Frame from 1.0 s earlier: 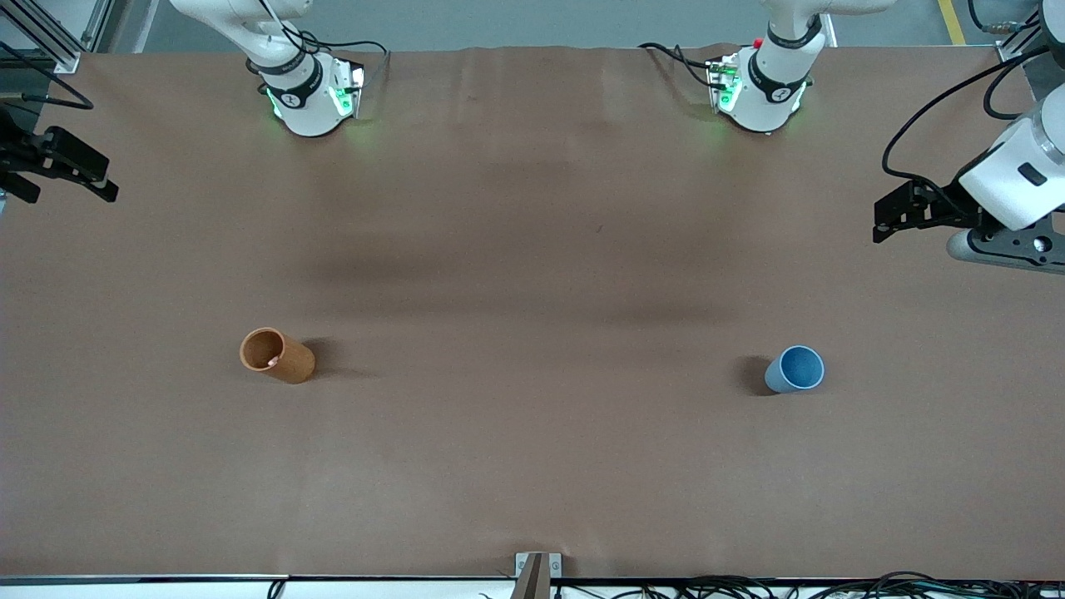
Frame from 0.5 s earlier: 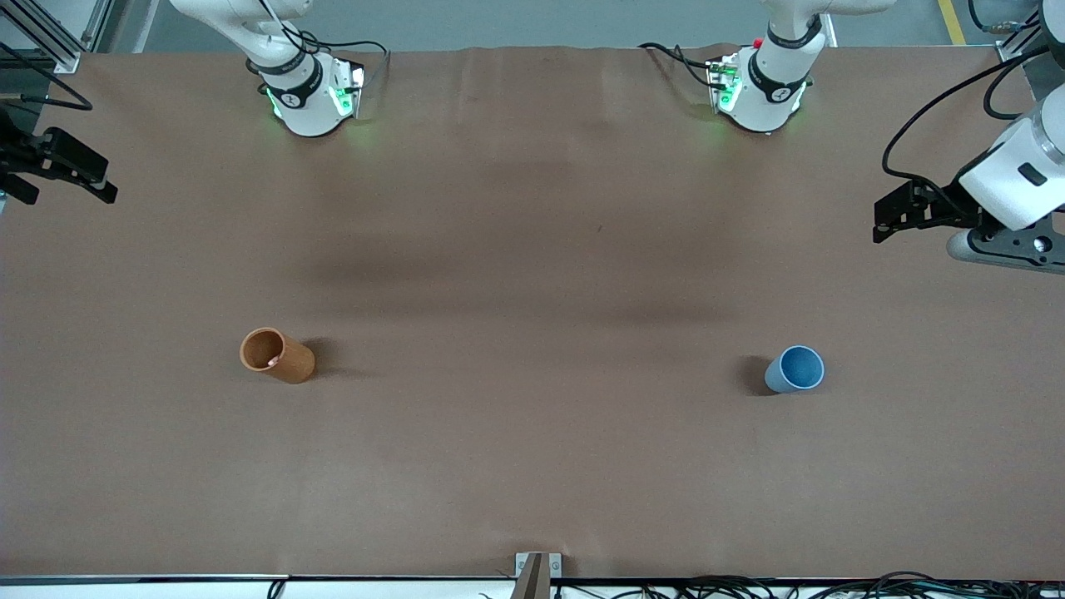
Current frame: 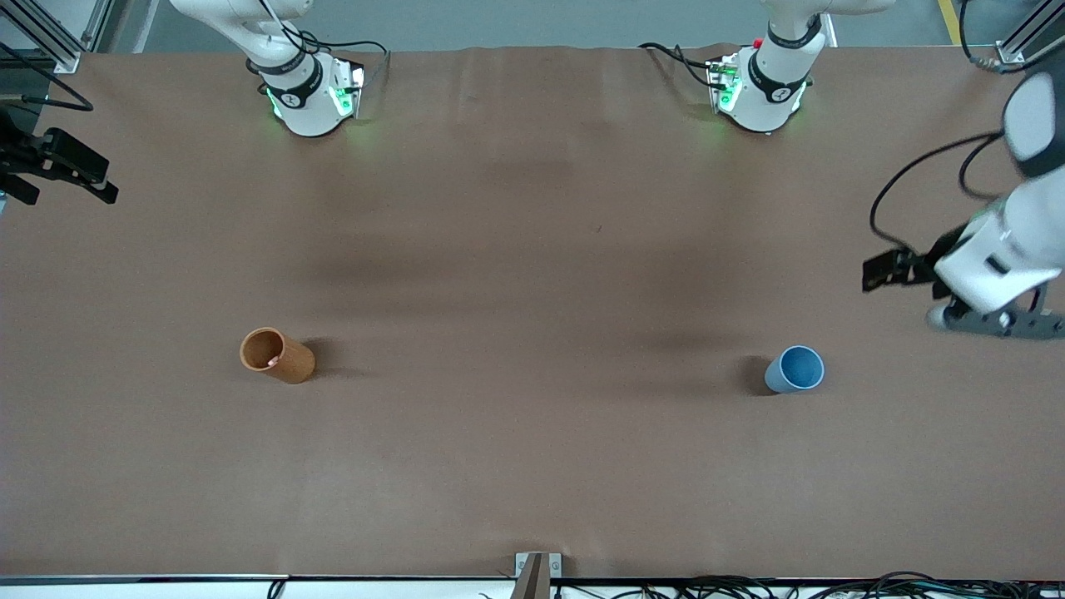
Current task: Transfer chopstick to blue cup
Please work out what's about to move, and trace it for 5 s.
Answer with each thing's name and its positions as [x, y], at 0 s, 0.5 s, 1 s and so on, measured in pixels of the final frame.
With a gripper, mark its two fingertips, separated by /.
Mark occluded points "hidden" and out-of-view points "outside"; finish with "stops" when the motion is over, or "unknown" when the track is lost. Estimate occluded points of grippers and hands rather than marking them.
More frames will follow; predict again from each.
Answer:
blue cup: [795, 369] [795, 369] [795, 369] [783, 368] [704, 355] [592, 324] [555, 319] [539, 318] stops
pink chopstick: hidden hidden hidden hidden hidden hidden hidden hidden hidden [255, 347] [380, 329]
robot's left gripper: [868, 287]/[934, 294] [824, 363]/[876, 366] [800, 365]/[835, 366] [811, 370]/[813, 371] [716, 355]/[718, 354] [599, 318]/[602, 317] [555, 305]/[557, 304] [554, 313]/[562, 310] [570, 327]/[610, 309] [725, 310]/[789, 307] [841, 229]/[914, 239]
robot's right gripper: [41, 199]/[114, 198] [60, 207]/[131, 208] [172, 263]/[238, 267] [223, 319]/[277, 323] [238, 348]/[274, 351] [249, 356]/[278, 359] [258, 362]/[277, 364] [258, 366]/[264, 367] [220, 364]/[226, 365] [191, 333]/[198, 334] [347, 302]/[354, 303]

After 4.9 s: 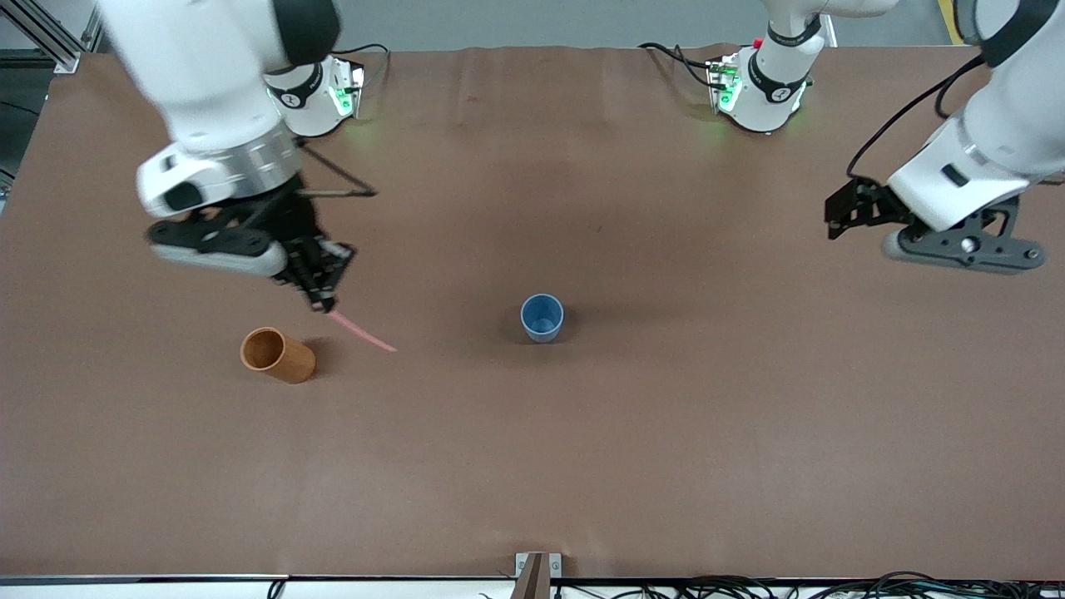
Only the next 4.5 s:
pink chopstick: [361, 331] [491, 317] [524, 300] [527, 305] [533, 306] [563, 309] stops
robot's left gripper: [833, 234]/[906, 245] [853, 224]/[926, 236] [857, 226]/[930, 238] [853, 227]/[924, 237] [855, 228]/[926, 238] [857, 228]/[928, 238] [857, 228]/[928, 238] stops
robot's right gripper: [322, 307]/[328, 308] [464, 291]/[471, 292] [507, 281]/[513, 281] [515, 283]/[521, 283] [524, 290]/[531, 290] [506, 304]/[547, 305] [412, 303]/[473, 311] [199, 287]/[267, 301] [45, 273]/[115, 284] [22, 207]/[98, 212]

